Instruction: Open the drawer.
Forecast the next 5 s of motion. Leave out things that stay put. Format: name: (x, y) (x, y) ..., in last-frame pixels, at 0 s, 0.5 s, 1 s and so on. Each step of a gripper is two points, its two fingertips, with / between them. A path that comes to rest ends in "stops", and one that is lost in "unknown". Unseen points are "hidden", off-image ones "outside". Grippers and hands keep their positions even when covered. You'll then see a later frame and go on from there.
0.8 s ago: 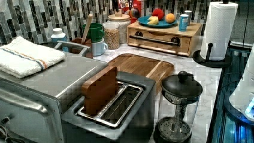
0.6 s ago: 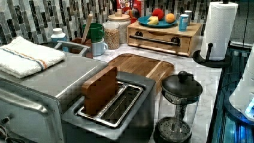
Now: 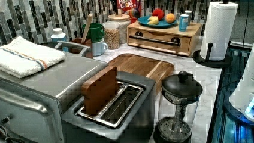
black robot gripper: (117, 13)/(138, 9) (123, 23)/(140, 20) (143, 34)/(154, 28) (149, 33)/(158, 24) (149, 33)/(157, 24) (146, 36)/(153, 28) (143, 39)/(150, 33) (144, 43)/(151, 36) (147, 49)/(153, 40) (145, 51)/(152, 43) (140, 53)/(149, 46)

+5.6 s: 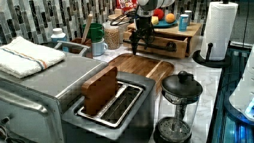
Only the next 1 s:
wooden drawer with black handle: (158, 41) (154, 45) (150, 48)
black robot gripper: (135, 55)/(145, 49) (128, 62)/(138, 56) (124, 67)/(135, 60)

